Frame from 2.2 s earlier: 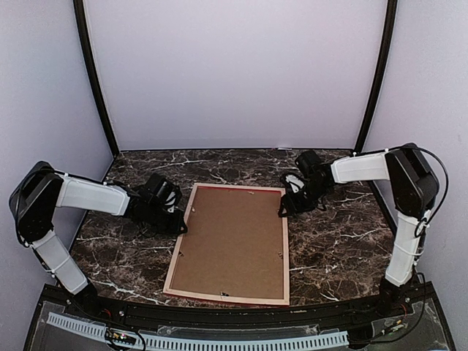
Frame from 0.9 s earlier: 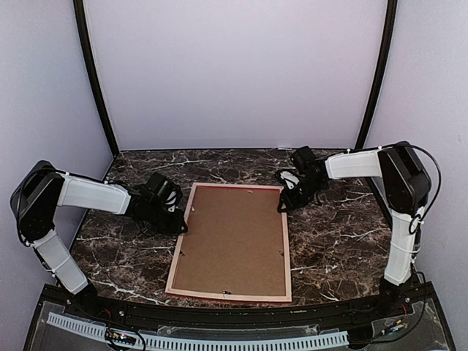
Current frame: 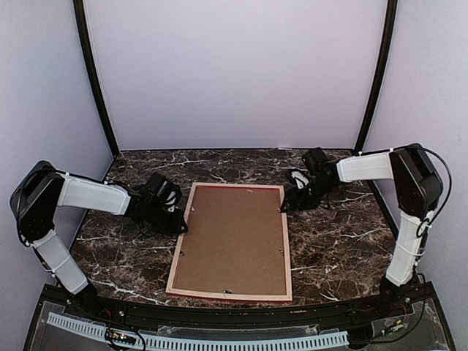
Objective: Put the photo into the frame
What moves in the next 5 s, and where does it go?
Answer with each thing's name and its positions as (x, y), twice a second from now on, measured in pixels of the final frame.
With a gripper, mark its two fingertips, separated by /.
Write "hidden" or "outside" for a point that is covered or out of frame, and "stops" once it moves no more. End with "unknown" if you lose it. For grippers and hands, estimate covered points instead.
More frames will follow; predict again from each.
robot's left gripper: (181, 232)/(186, 232) (181, 232)/(186, 232) (181, 232)/(187, 232) (181, 232)/(187, 232) (182, 232)/(187, 231) (187, 232)/(193, 231) (191, 234)/(197, 233) (170, 240)/(192, 241) (170, 203)/(194, 209) (179, 196)/(196, 204) (183, 200)/(189, 202)
robot's right gripper: (281, 210)/(294, 209) (278, 207)/(289, 206) (277, 210)/(288, 207) (279, 210)/(286, 207) (278, 207)/(288, 203) (281, 218)/(296, 216) (290, 228)/(297, 228) (278, 214)/(283, 212) (256, 216)/(264, 207) (275, 219)/(290, 213) (296, 230)/(314, 228)

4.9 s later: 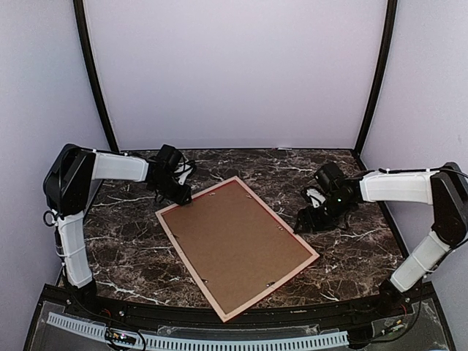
red picture frame with cat photo: (232, 237) (236, 240) (241, 242) (245, 244) stops
robot's left gripper: (184, 199)/(189, 201) (167, 225)/(174, 225) (163, 261)/(182, 260) (158, 232)/(181, 231) (171, 222)/(188, 224) (175, 226)/(187, 227) (177, 227)/(185, 227) (176, 230)/(185, 230) stops
robot's right gripper: (295, 231)/(313, 229) (300, 225)/(320, 226) (299, 221)/(316, 222) (295, 216)/(312, 216) (296, 219)/(311, 220) (296, 219)/(311, 220) (296, 219)/(311, 220) (297, 221)/(314, 222) (305, 233)/(322, 236) (306, 240)/(321, 241) (308, 242)/(317, 242)

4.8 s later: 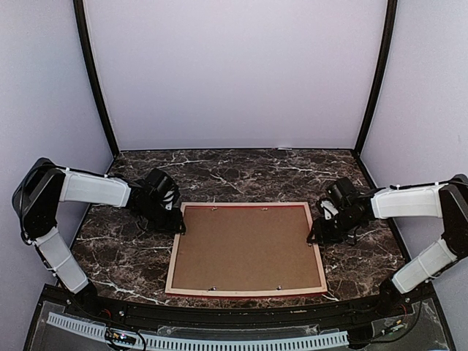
red picture frame with cat photo: (245, 246) (245, 246) (244, 246) (244, 246) (242, 245) (241, 243) (240, 240) (240, 238) (241, 235) (241, 229) (239, 226)
robot's left gripper: (175, 231)/(185, 230) (174, 231)/(185, 231) (174, 231)/(185, 231) (170, 226)/(188, 226) (179, 198)/(199, 201) (191, 200)/(210, 205) (207, 217)/(226, 228) (203, 213)/(223, 223) (208, 215)/(226, 226) (243, 237)/(255, 262) (242, 243)/(248, 270)
robot's right gripper: (308, 240)/(320, 241) (309, 242)/(316, 242) (310, 242)/(316, 242) (310, 241)/(316, 241) (307, 235)/(312, 235) (304, 230)/(309, 230) (300, 220)/(310, 220) (307, 239)/(320, 240) (312, 243)/(315, 243) (311, 231)/(315, 231) (311, 229)/(315, 230)

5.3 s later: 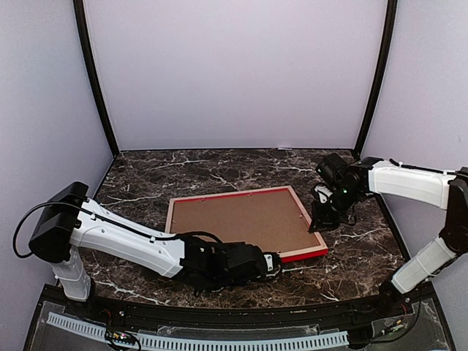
red picture frame with cat photo: (238, 227) (235, 220) (230, 207) (224, 191) (217, 182) (213, 178) (215, 184) (217, 185) (220, 182) (228, 177) (245, 168)
robot's left gripper: (240, 245)/(243, 264) (241, 239)/(242, 248) (249, 217)/(250, 226) (247, 151)/(252, 161) (215, 145)/(218, 153) (212, 151)/(213, 159) (214, 158)/(215, 166) (213, 163)/(214, 170) (214, 161)/(215, 170) (209, 127)/(216, 160) (141, 77)/(173, 100)
robot's right gripper: (311, 230)/(315, 230) (304, 213)/(315, 214) (318, 159)/(331, 162) (338, 128)/(351, 133) (323, 124)/(339, 125) (279, 127)/(289, 110) (265, 166)/(270, 147) (264, 170)/(267, 159) (266, 172)/(267, 163) (264, 160)/(265, 155) (275, 140)/(280, 138)

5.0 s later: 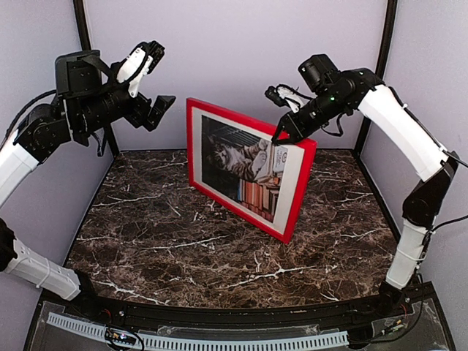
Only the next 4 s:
red picture frame with cat photo: (244, 168) (265, 166) (254, 196) (254, 206) stops
robot's left gripper: (144, 75)/(175, 99) (149, 142)/(180, 157) (158, 167)/(188, 178) (158, 168)/(188, 178) (139, 171)/(169, 178) (115, 170)/(143, 170) (108, 170)/(136, 169) stops
robot's right gripper: (274, 141)/(278, 139) (294, 148)/(298, 151) (297, 203)/(302, 211) (300, 220)/(310, 230) (306, 188)/(327, 194) (319, 175)/(346, 173) (330, 165)/(359, 163) stops

